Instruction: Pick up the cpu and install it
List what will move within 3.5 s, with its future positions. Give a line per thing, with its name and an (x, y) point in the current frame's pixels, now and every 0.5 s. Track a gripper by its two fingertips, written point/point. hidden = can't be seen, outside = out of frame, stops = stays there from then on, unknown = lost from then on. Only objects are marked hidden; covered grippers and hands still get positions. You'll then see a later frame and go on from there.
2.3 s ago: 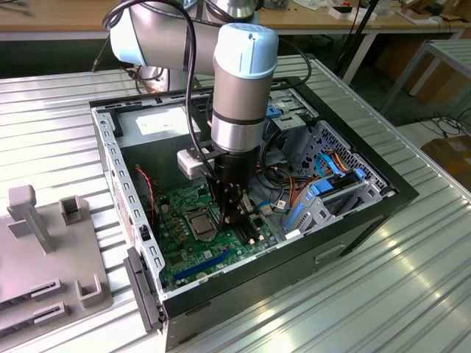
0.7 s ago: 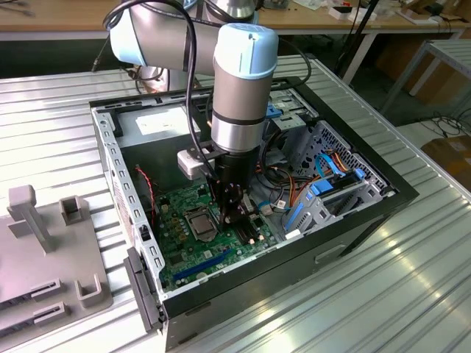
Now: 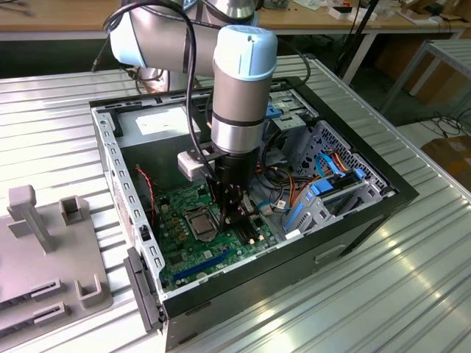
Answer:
gripper: (225, 227)/(226, 228) (225, 227)/(226, 228) (227, 224)/(227, 226) (227, 223)/(228, 224) (229, 219)/(229, 220) (226, 217)/(227, 218) (220, 218)/(221, 219) (220, 218)/(221, 219)

